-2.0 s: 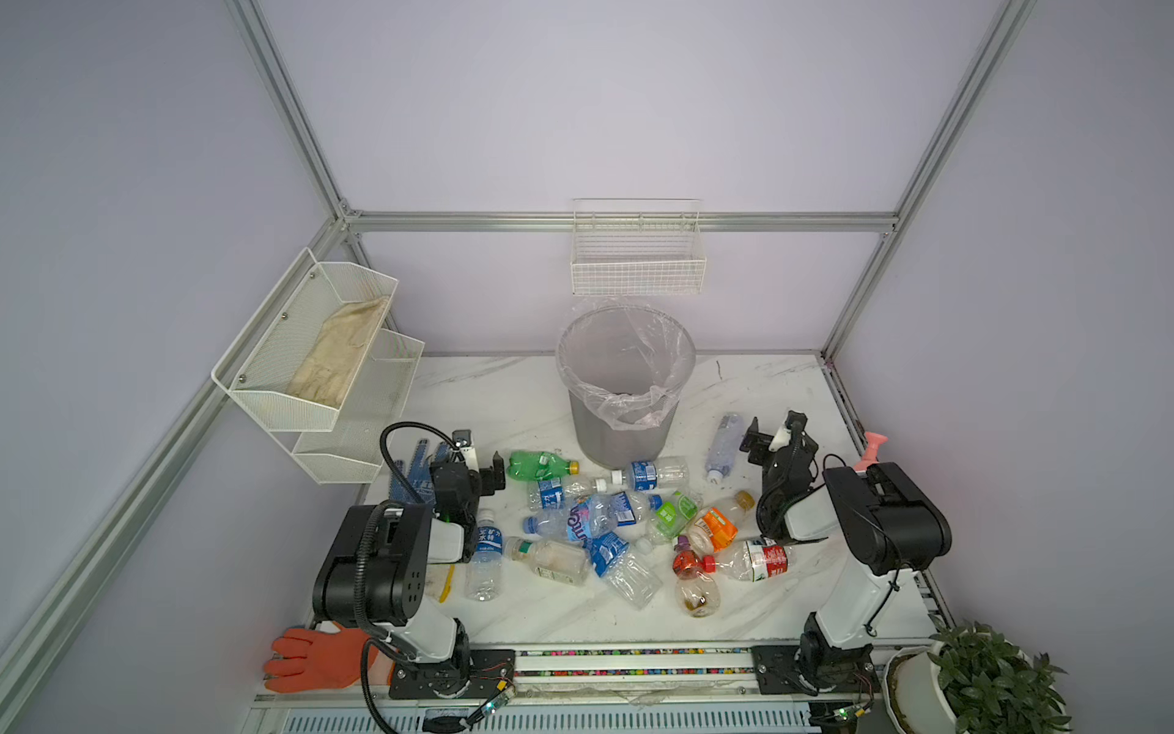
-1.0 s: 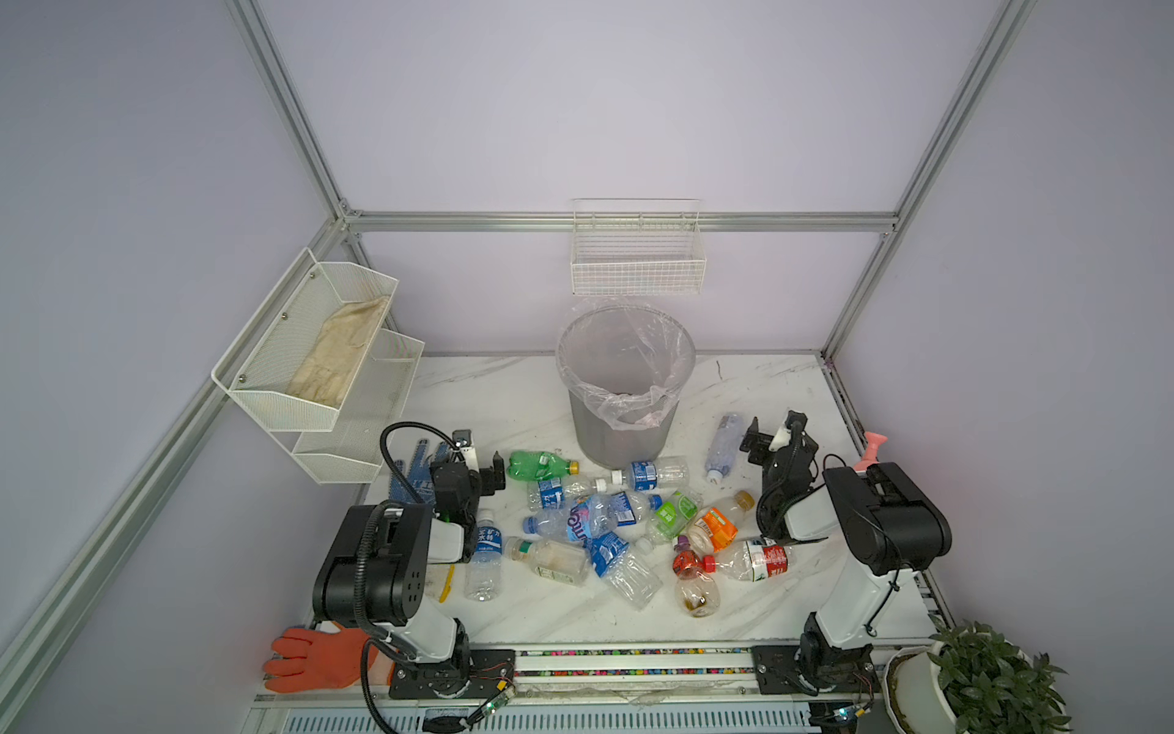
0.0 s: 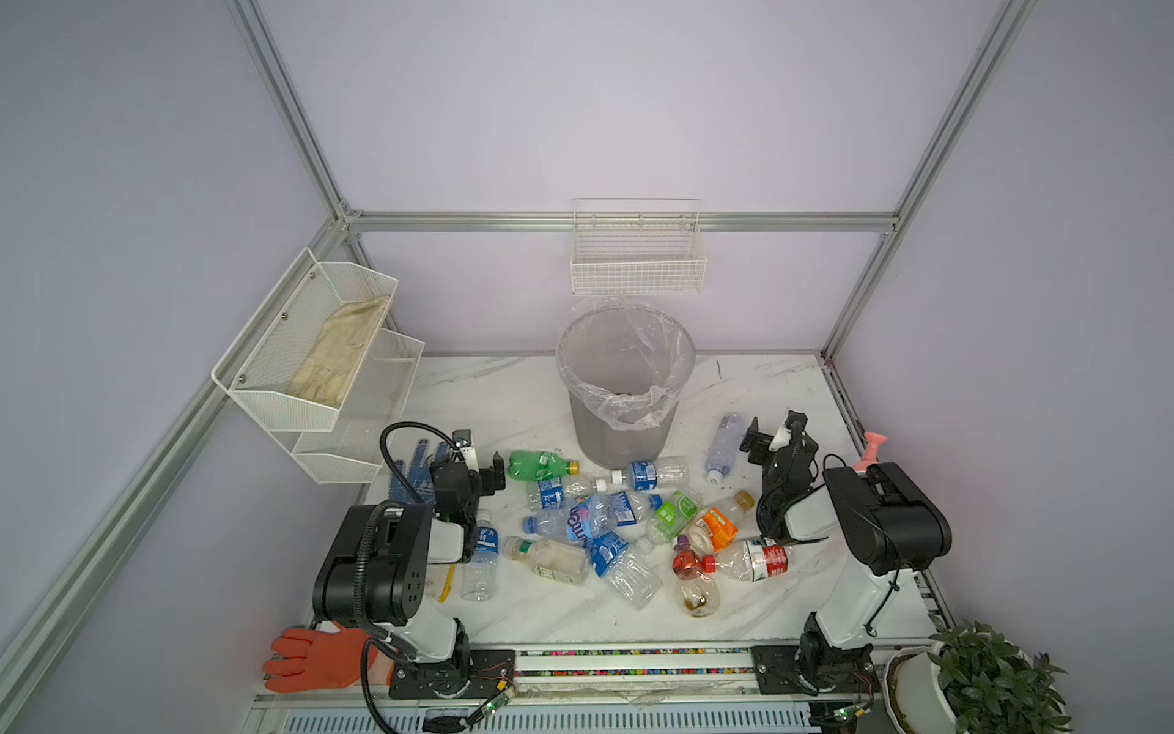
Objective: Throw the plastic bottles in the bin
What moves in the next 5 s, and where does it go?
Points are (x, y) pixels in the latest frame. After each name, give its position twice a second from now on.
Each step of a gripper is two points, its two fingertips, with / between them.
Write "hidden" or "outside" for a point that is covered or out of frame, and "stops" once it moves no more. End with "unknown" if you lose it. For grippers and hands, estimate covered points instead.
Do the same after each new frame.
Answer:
robot's left gripper: (451, 455)/(496, 454) (451, 455)/(496, 454) (451, 455)/(496, 454) (451, 455)/(496, 454) (451, 455)/(496, 454) (451, 455)/(496, 454) (451, 455)/(496, 454) (435, 444)/(483, 439) (415, 439)/(470, 424) (446, 527)/(491, 498) (457, 551)/(498, 517)
robot's right gripper: (756, 419)/(800, 429) (756, 419)/(800, 429) (756, 419)/(800, 429) (756, 419)/(800, 429) (756, 419)/(800, 429) (756, 419)/(800, 429) (756, 419)/(800, 429) (758, 412)/(804, 423) (774, 355)/(810, 374) (733, 420)/(767, 444) (731, 431)/(760, 454)

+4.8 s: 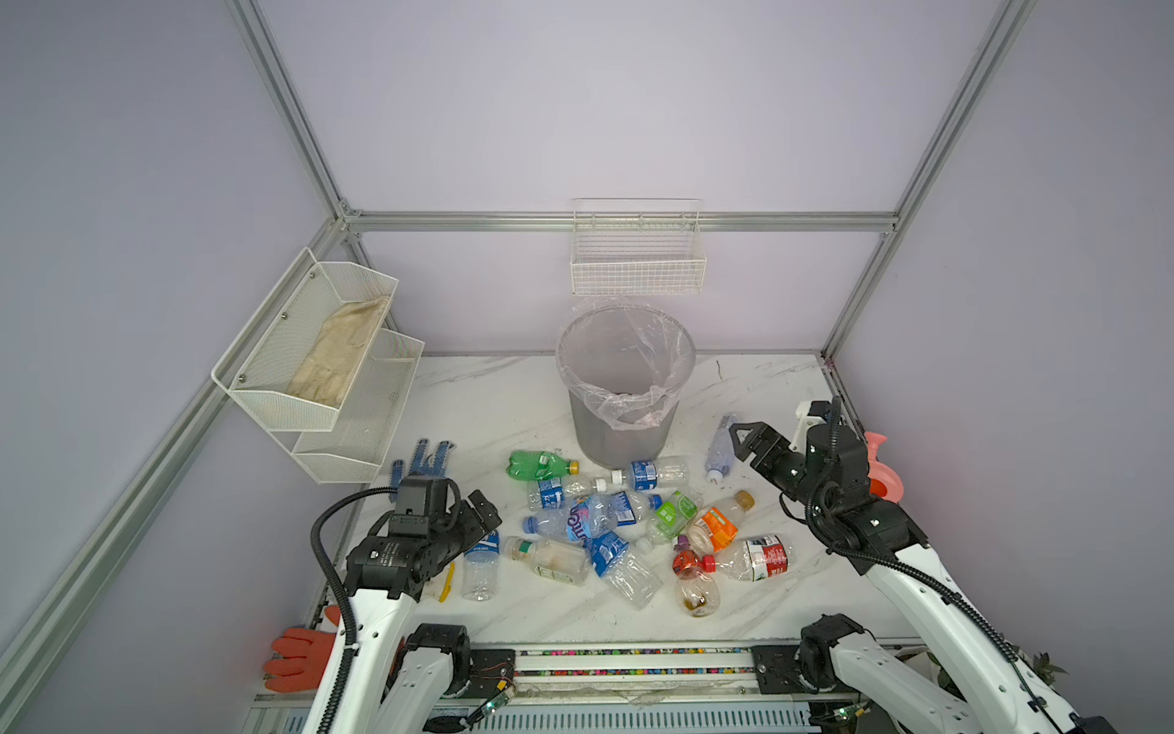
white-capped water bottle with blue label: (481, 558) (481, 558) (479, 557) (477, 555) (471, 529) (458, 448) (451, 374) (469, 334) hidden hidden hidden
robot's left gripper: (453, 544)/(494, 510) (459, 555)/(498, 524) (465, 559)/(498, 534) (466, 555)/(489, 540) (455, 528)/(480, 512) (443, 426)/(469, 410) (429, 351)/(456, 337) (453, 317)/(480, 303) (508, 290)/(538, 281) (595, 286)/(648, 284) (552, 256)/(624, 262)
robot's right gripper: (732, 427)/(762, 450) (727, 437)/(754, 459) (723, 441)/(750, 463) (728, 438)/(754, 460) (730, 439)/(757, 462) (733, 442)/(758, 464) (737, 444)/(763, 467) (745, 439)/(771, 462) (745, 440)/(771, 463) (749, 436)/(777, 460) (755, 441)/(785, 464)

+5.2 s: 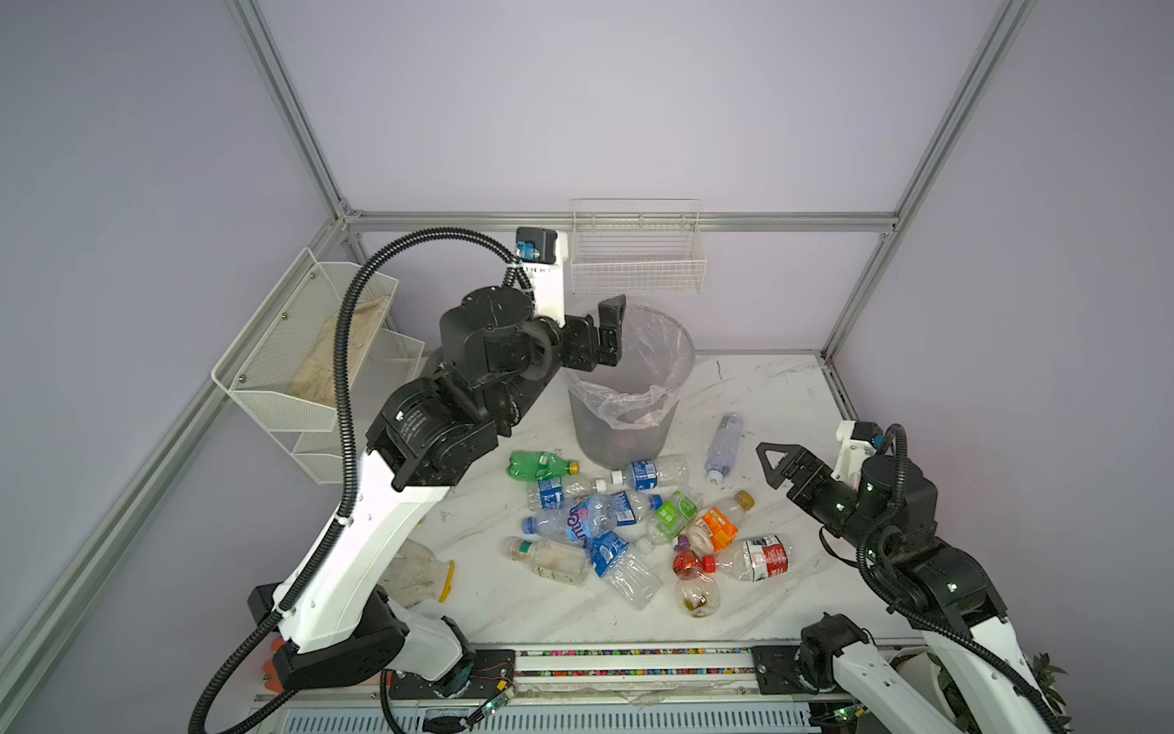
red-capped cola bottle: (748, 560) (748, 560) (748, 560) (748, 560) (748, 561) (751, 562) (761, 536) (759, 470) (730, 406) (717, 342) (700, 314)
robot's left gripper: (552, 289)/(622, 300) (515, 395)/(577, 404) (490, 460)/(548, 466) (476, 494)/(532, 502) (471, 506)/(526, 513) (459, 511)/(513, 518) stops
robot's right gripper: (759, 446)/(790, 471) (761, 466)/(792, 505) (746, 504)/(774, 550) (751, 517)/(774, 562) (751, 534)/(777, 578) (756, 549)/(771, 576) (769, 516)/(781, 541) (760, 446)/(773, 463) (730, 375)/(744, 383) (692, 313)/(710, 317) (698, 268)/(720, 272)

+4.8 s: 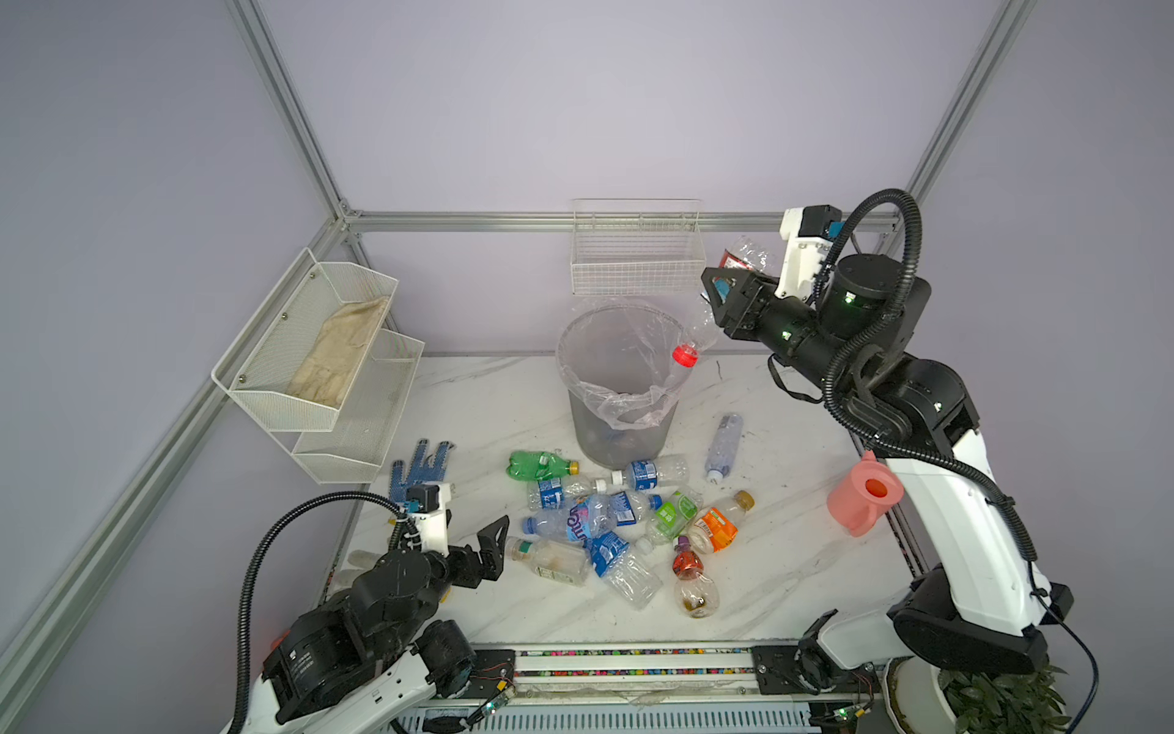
red-capped cola bottle: (723, 301) (655, 341) (605, 371) hidden hidden hidden hidden hidden hidden hidden hidden
robot's left gripper: (455, 512)/(509, 519) (452, 513)/(506, 519) (453, 512)/(507, 519) (453, 512)/(507, 519) (457, 512)/(511, 519) (482, 515)/(535, 519) (506, 555)/(552, 538) (518, 573)/(555, 541) (521, 587)/(560, 553) (530, 582)/(568, 548) (535, 585)/(572, 551)
robot's right gripper: (704, 273)/(725, 277) (664, 280)/(686, 283) (623, 316)/(674, 318) (654, 301)/(706, 308) (683, 337)/(728, 350) (690, 393)/(736, 400) (697, 412)/(743, 420) (699, 420)/(745, 428) (701, 426)/(747, 435) stops

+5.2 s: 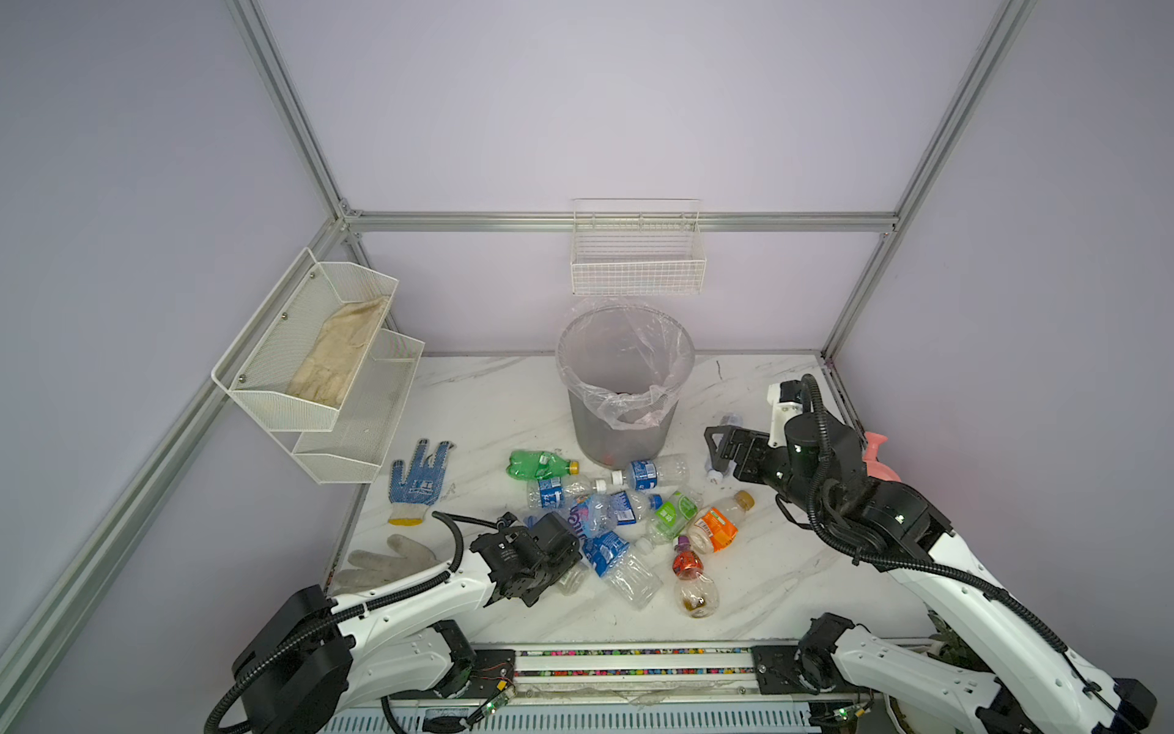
clear bottle with green neck band: (554, 560) (550, 560) (541, 553) (532, 521) (526, 466) (530, 393) (548, 339) (565, 313) (581, 299) hidden hidden
robot's left gripper: (541, 582)/(571, 552) (548, 572)/(566, 553) (532, 574)/(552, 555) (530, 543)/(551, 526) (522, 495)/(546, 481) (519, 412)/(549, 402) (537, 364)/(570, 359) (552, 340)/(586, 335) (594, 314)/(635, 316) (592, 290)/(660, 296) (577, 325)/(643, 335)
robot's right gripper: (707, 431)/(753, 440) (710, 430)/(756, 440) (712, 434)/(758, 445) (710, 438)/(756, 449) (700, 452)/(746, 461) (700, 464)/(744, 473) (702, 466)/(745, 475) (703, 468)/(746, 477) (703, 467)/(746, 476) (713, 453)/(755, 464) (716, 460)/(758, 471)

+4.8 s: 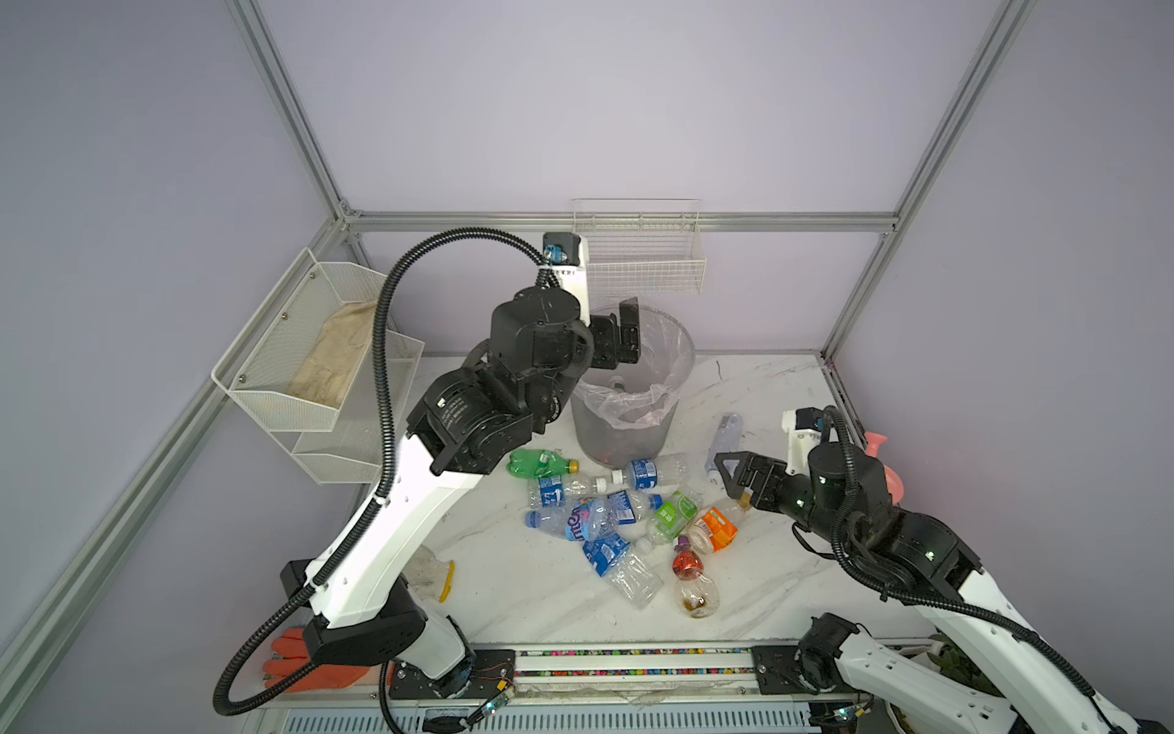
purple-capped bottle with red label: (692, 578) (692, 578) (692, 578) (692, 578) (692, 578) (685, 585) hidden hidden (664, 503) (677, 438) (696, 384)
robot's left gripper: (565, 297)/(635, 303) (556, 354)/(621, 363) (544, 414)/(603, 425) (531, 463)/(585, 470) (522, 495)/(571, 497) (513, 512)/(560, 511) (505, 518)/(550, 515) stops
robot's right gripper: (717, 457)/(759, 467) (707, 469)/(750, 481) (701, 488)/(744, 500) (696, 506)/(737, 518) (687, 530)/(725, 541) (655, 591)/(698, 593) (638, 590)/(675, 591) (632, 571)/(672, 572) (621, 505)/(667, 503) (623, 449)/(675, 444) (647, 405)/(701, 403)

